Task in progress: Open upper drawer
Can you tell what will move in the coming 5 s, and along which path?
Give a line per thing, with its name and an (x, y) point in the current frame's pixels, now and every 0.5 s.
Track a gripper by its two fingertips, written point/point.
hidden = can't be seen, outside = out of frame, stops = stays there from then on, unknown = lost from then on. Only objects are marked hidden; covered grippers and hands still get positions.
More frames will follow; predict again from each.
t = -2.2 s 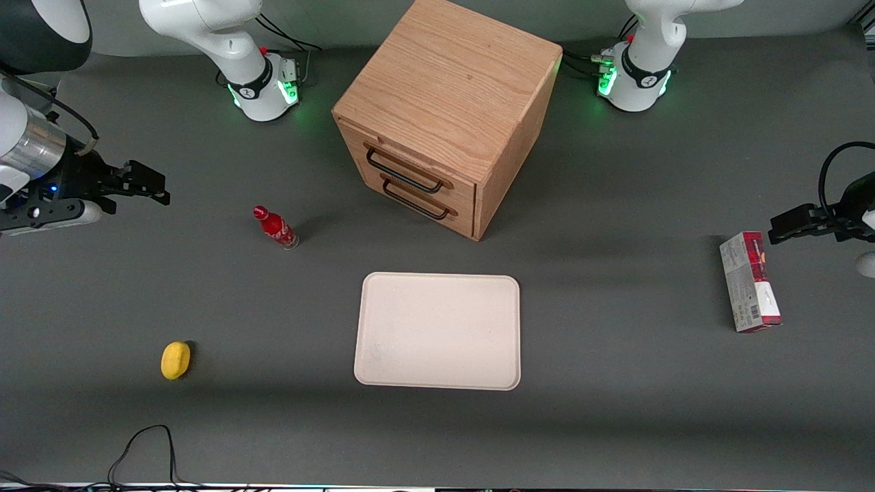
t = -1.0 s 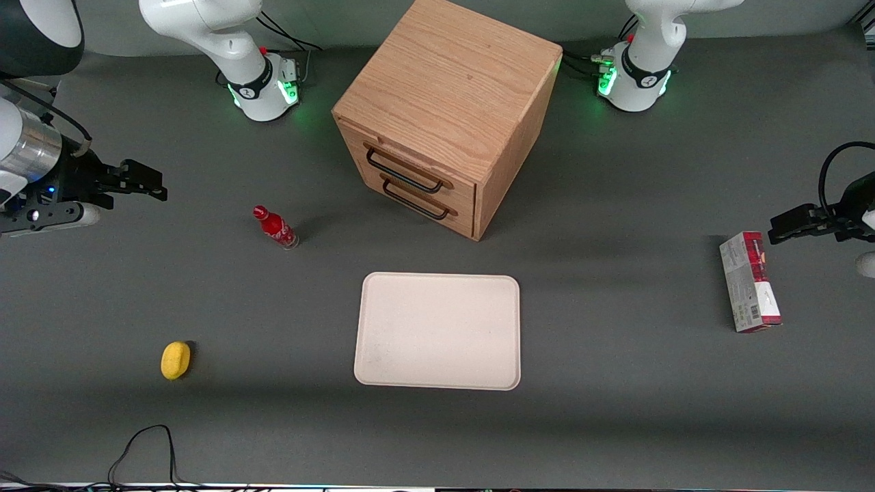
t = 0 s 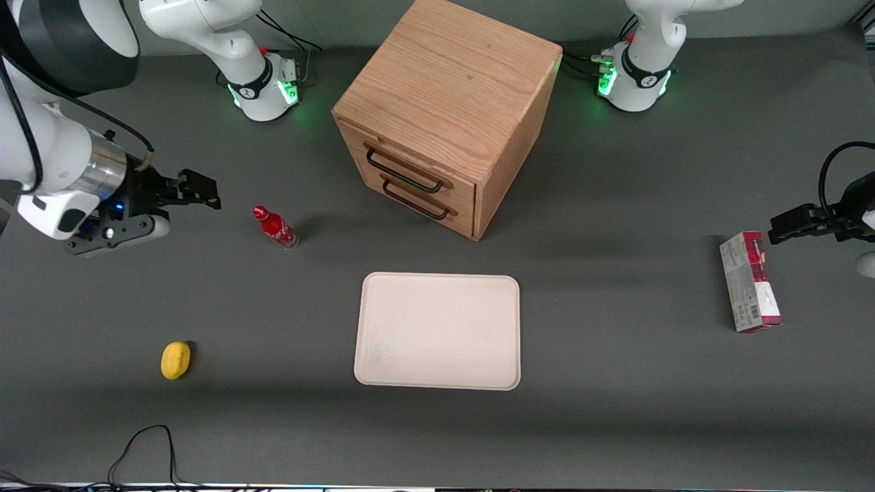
gripper: (170, 219)/(218, 205) (207, 225)/(254, 208) (251, 236)/(292, 214) (246, 245)/(286, 222) (270, 254)/(305, 227) (291, 252)/(325, 224) (316, 243)/(349, 213) (337, 233)/(367, 203) (363, 216)/(391, 185) (370, 205)/(396, 173) (373, 201)/(396, 168)

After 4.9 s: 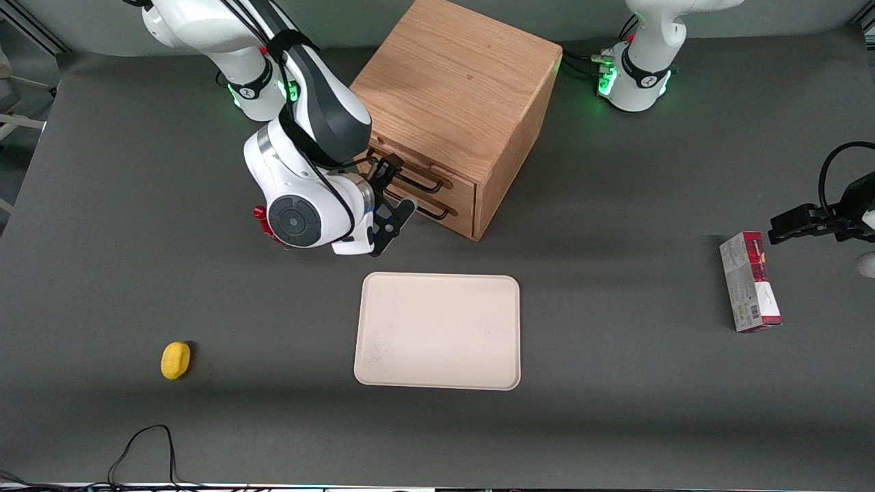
wooden upper drawer with black handle: (435, 122) (435, 122) (434, 122) (433, 123) (424, 138) (419, 147) (413, 156) (406, 167) (403, 172) stops
gripper: (373, 201)/(397, 168) (374, 197)/(397, 163) (380, 201)/(403, 167) (380, 208)/(402, 174) (362, 225)/(382, 191) (364, 232)/(385, 198) (368, 247)/(389, 212) (349, 264)/(372, 230) (342, 270)/(366, 236) stops

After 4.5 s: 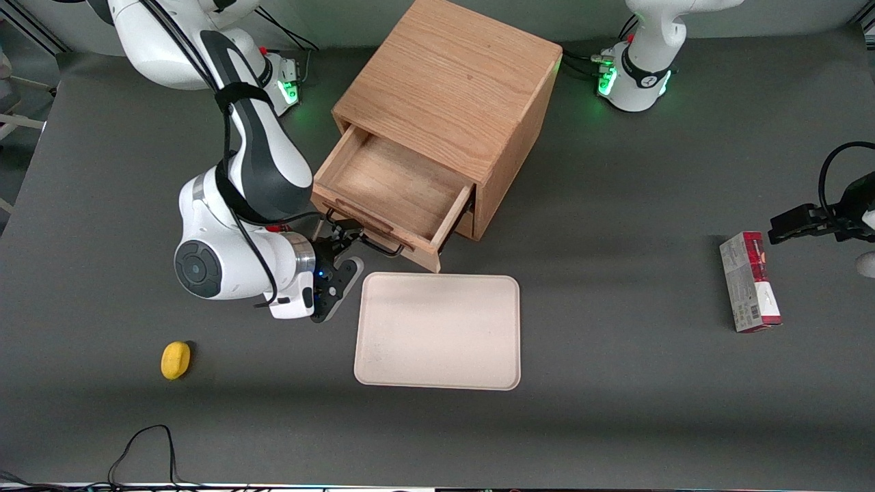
wooden upper drawer with black handle: (402, 175) (401, 176) (398, 179) (394, 186) (392, 189) (392, 189) (392, 189) (392, 189) (392, 189) (389, 193) (387, 196)
gripper: (341, 272)/(364, 237) (343, 272)/(366, 237) (337, 276)/(360, 242) (324, 285)/(348, 250) (314, 291)/(338, 256) (315, 293)/(339, 258) (318, 290)/(342, 254) (340, 279)/(362, 243) (335, 282)/(357, 247) (325, 289)/(347, 254) (322, 292)/(344, 258)

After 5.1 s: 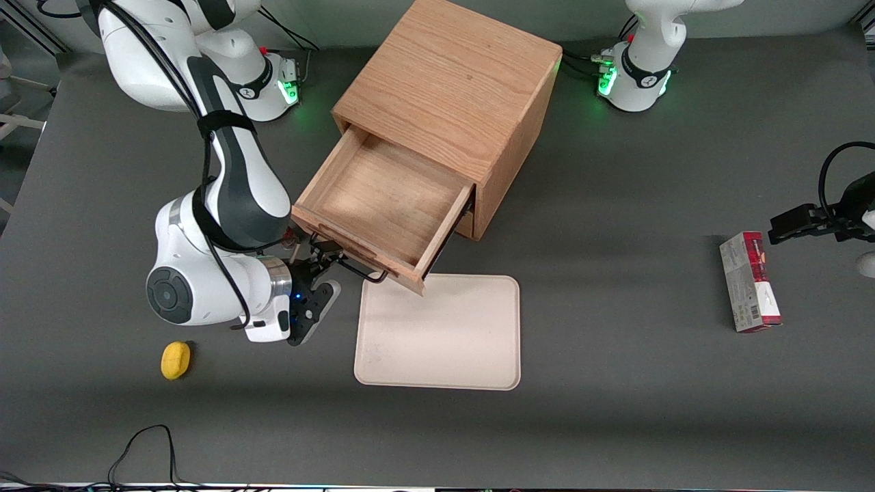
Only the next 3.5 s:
wooden upper drawer with black handle: (387, 197) (381, 204) (378, 211) stops
gripper: (321, 293)/(344, 259) (312, 301)/(336, 267) (303, 306)/(328, 272) (296, 311)/(322, 276) (284, 296)/(311, 259) (220, 255)/(259, 224) (129, 209)/(176, 186) (120, 203)/(169, 190)

